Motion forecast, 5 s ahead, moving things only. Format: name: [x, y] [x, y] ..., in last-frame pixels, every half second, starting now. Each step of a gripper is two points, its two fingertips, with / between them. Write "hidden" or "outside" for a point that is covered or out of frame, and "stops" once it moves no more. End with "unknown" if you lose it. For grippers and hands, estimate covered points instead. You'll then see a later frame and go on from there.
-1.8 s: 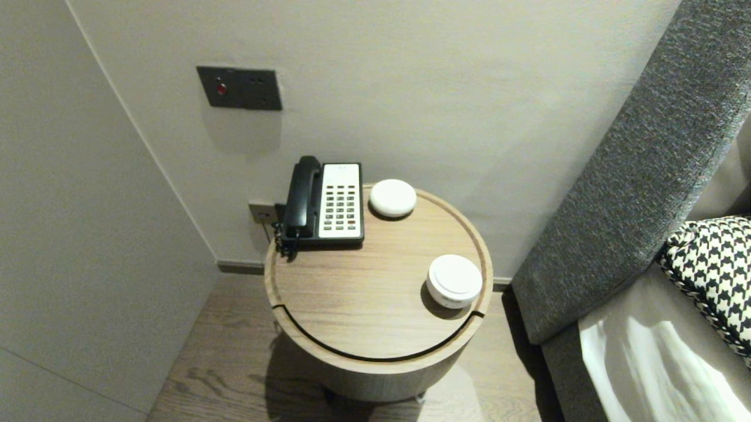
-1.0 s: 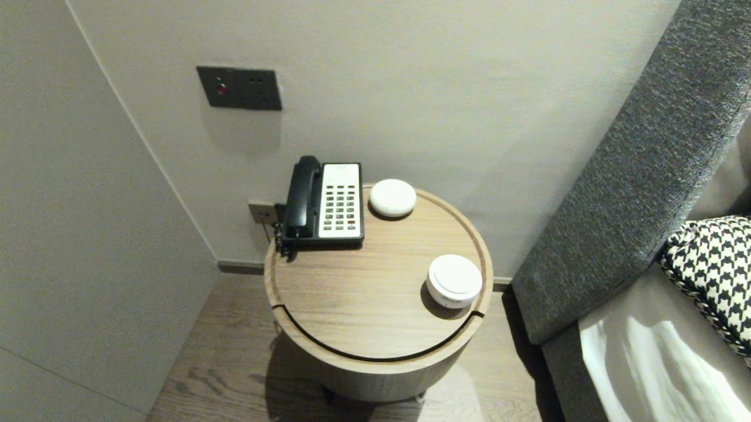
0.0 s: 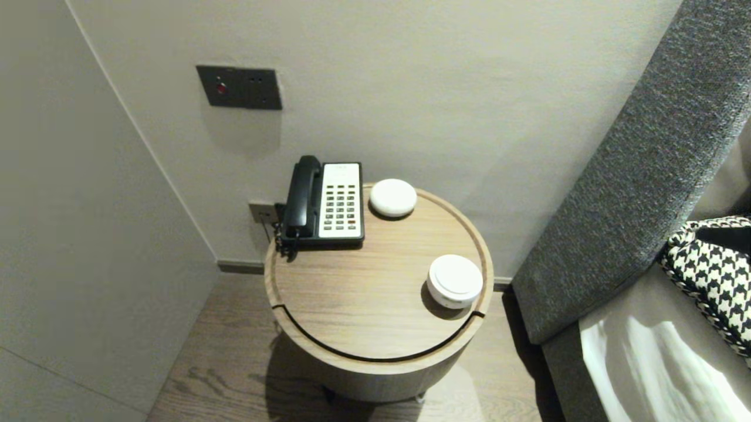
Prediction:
robot's right gripper: [699, 230]/[701, 231] [537, 220]/[539, 221] [475, 253]/[477, 253] [458, 264]/[460, 264] [449, 308]/[451, 308] [438, 283]/[440, 282] [471, 252]/[473, 252] [457, 280]/[459, 280] [451, 294]/[453, 294] [440, 317]/[442, 317] [437, 334]/[438, 334]

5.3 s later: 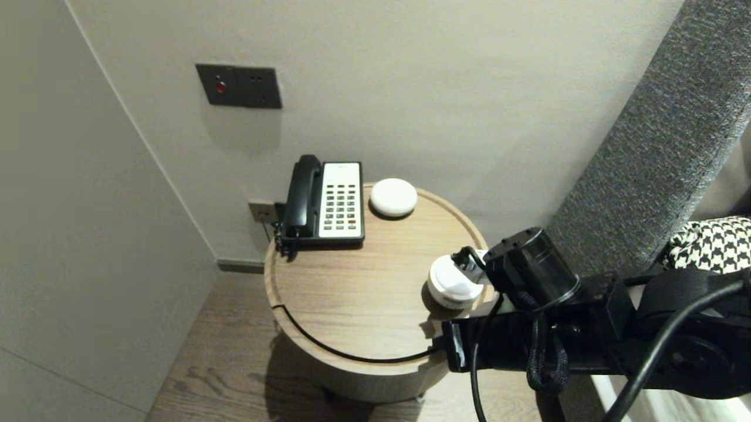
curved wooden drawer: [378, 331] [377, 339] [377, 348] [376, 366] [375, 399] [375, 414] stops
robot's right gripper: [436, 341]/[438, 340] [434, 344]/[436, 344] [436, 350]/[438, 350] [443, 383]/[445, 382] outside outside [463, 387]/[464, 386] [491, 267]/[493, 266] [470, 261]/[502, 251] [450, 263]/[492, 246] [438, 273]/[484, 253]

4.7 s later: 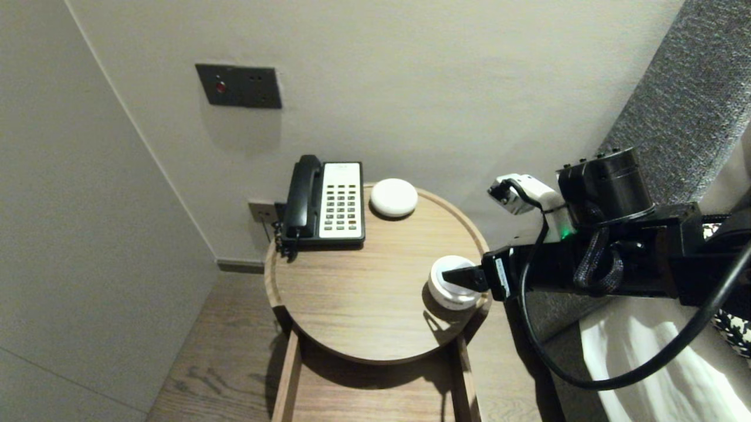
white ceramic ashtray: [455, 281] [455, 281] [455, 281] [455, 281] [455, 281] [461, 278] [450, 307] [419, 368] [385, 418] [379, 420] [373, 421]
robot's right gripper: [444, 274]/[487, 254] [433, 278]/[479, 257] [428, 287]/[474, 266] [425, 293]/[471, 271] [429, 291]/[466, 273] [432, 285]/[470, 268] [424, 308]/[465, 288] [383, 390]/[427, 352] outside/[399, 400] outside/[399, 406] outside/[390, 406]

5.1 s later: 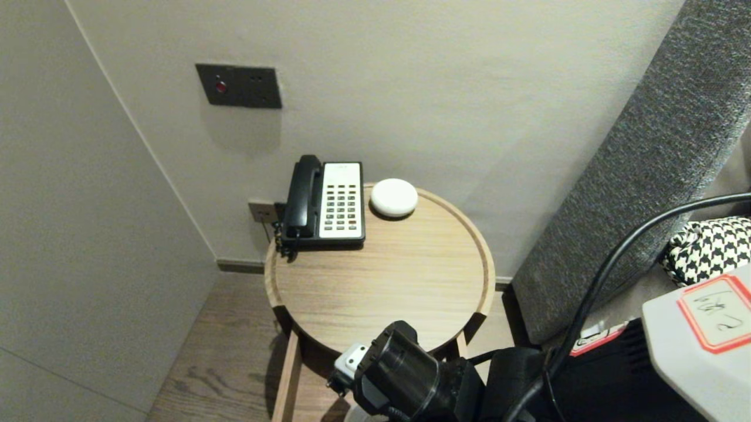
robot's right gripper: outside/[388, 407] outside/[382, 407] outside/[380, 404] outside/[376, 402] outside/[378, 407] outside/[380, 411] outside/[386, 408] outside/[387, 405] outside/[392, 402] outside/[397, 395] [345, 412]/[406, 373]

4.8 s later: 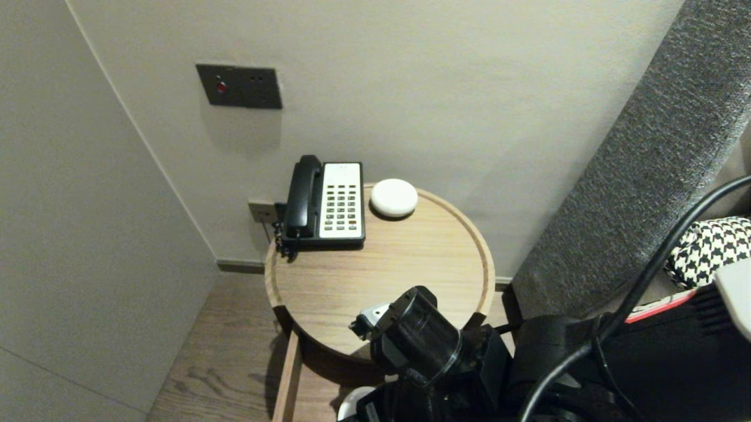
white ceramic ashtray: [366, 414] [366, 414] [366, 414] [366, 414] [366, 414] [366, 414] [366, 394] [366, 374] hidden hidden hidden
curved wooden drawer: [375, 415] [375, 415] [375, 415] [375, 415] [375, 415] [375, 415] [375, 400] [376, 380] [377, 360] [377, 340] [378, 331]
robot's right gripper: outside/[400, 383] [373, 384]/[432, 352] [476, 341]/[489, 338] [547, 415]/[549, 414] outside outside outside [473, 402]/[475, 401] [461, 374]/[463, 373] [460, 353]/[462, 353] [463, 350]/[464, 350]

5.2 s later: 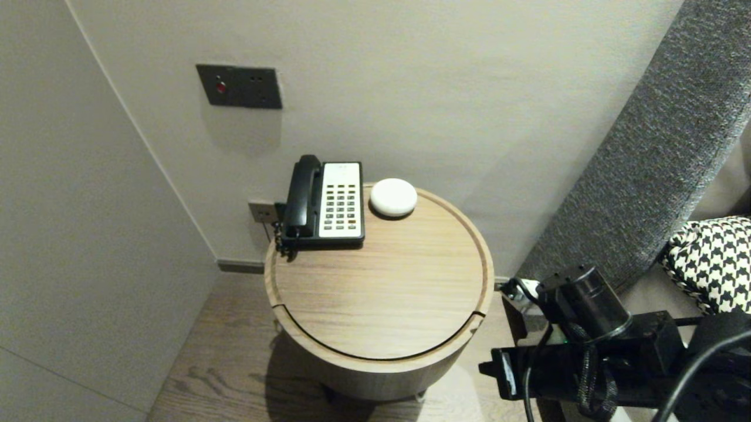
robot's right gripper: [483, 365]/[485, 364] [584, 366]/[585, 366] [706, 367]/[709, 368] outside outside outside outside stops

